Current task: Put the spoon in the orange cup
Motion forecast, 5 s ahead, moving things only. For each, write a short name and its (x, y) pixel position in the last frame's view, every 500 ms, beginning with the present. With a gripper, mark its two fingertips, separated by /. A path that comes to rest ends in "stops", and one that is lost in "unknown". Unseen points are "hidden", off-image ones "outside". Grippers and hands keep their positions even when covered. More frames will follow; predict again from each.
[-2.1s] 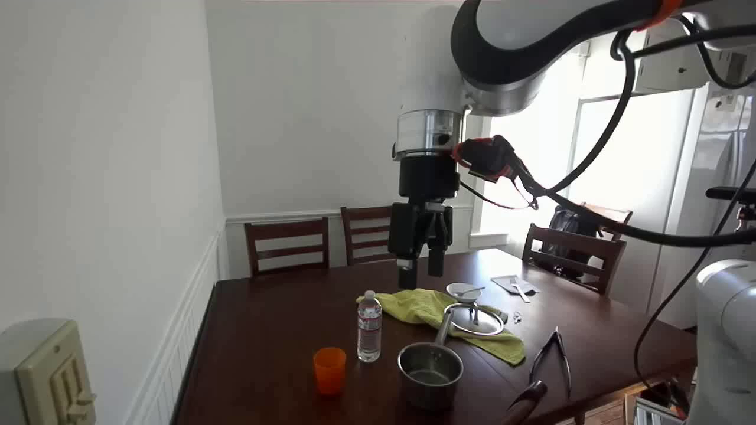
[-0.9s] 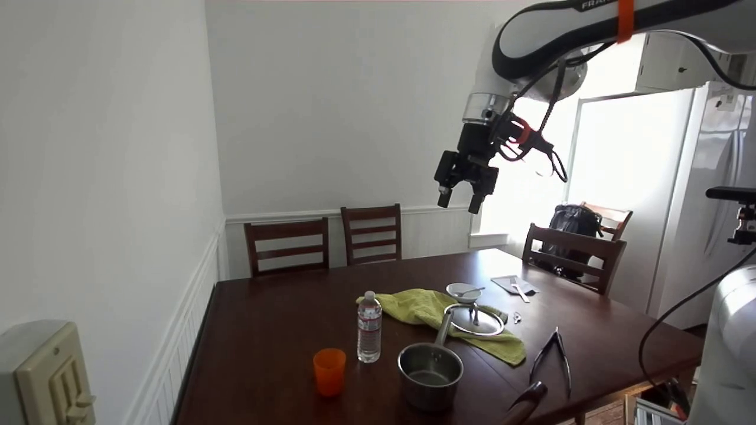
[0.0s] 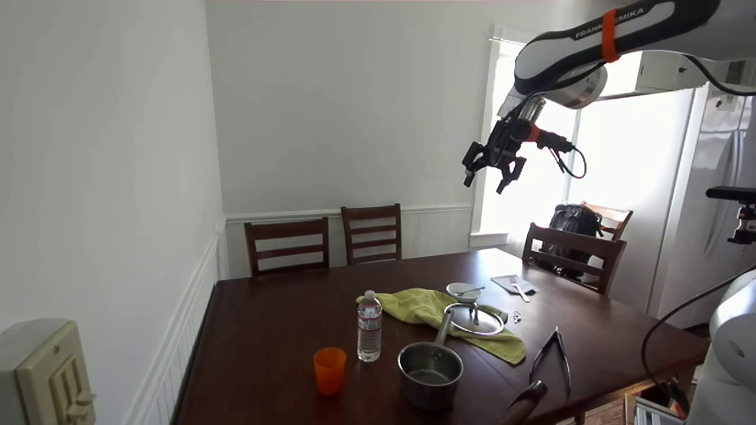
gripper: (497, 194)/(468, 187) (510, 210)/(482, 208) (501, 231)/(474, 231) (509, 242)/(484, 247) (520, 231)/(504, 238) (514, 222)/(506, 229) (507, 219)/(500, 227) (490, 238)/(489, 246) (481, 263)/(485, 269) (479, 262)/(483, 268) (475, 279)/(475, 288)

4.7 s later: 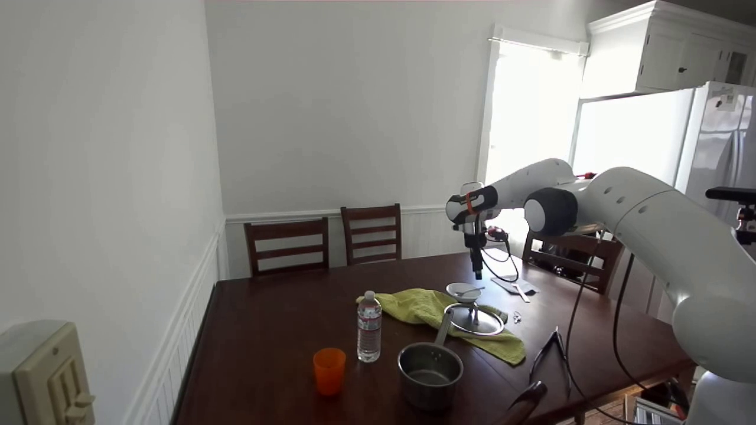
small metal spoon: (470, 290) (470, 290) (470, 290) (470, 290) (470, 290) (470, 290) (466, 285) (460, 271) (445, 267) (433, 260) (424, 252)
gripper: (477, 272)/(480, 279) (471, 276)/(469, 286) (467, 271)/(465, 282) (466, 280)/(464, 290) (467, 289)/(466, 296) (468, 293)/(468, 296) (465, 290)/(465, 291) (462, 272)/(463, 273) (444, 270)/(445, 270) (428, 262)/(430, 263) (433, 254)/(434, 254)

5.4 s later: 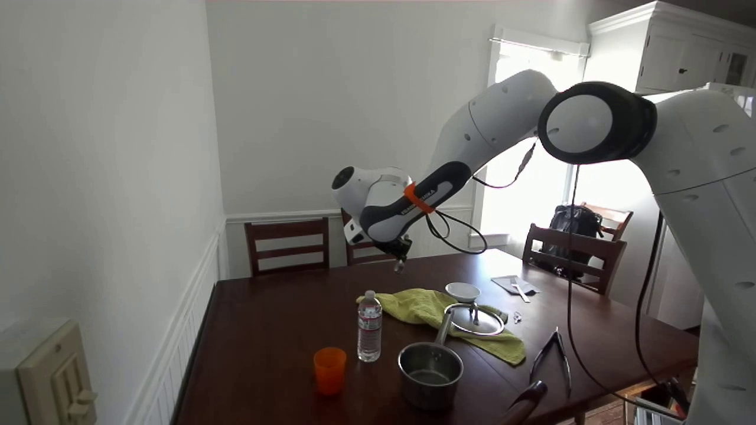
small metal spoon: (402, 259) (354, 266) (340, 282) (333, 300) hidden hidden hidden hidden hidden hidden hidden
gripper: (403, 258)/(404, 258) (347, 260)/(349, 260) (332, 284)/(334, 283) (327, 295)/(329, 294) (338, 315)/(340, 316) (347, 304)/(349, 305) (343, 306)/(345, 307) (334, 319)/(336, 319) (328, 328)/(331, 328) (322, 334)/(332, 333) (315, 322)/(341, 322)

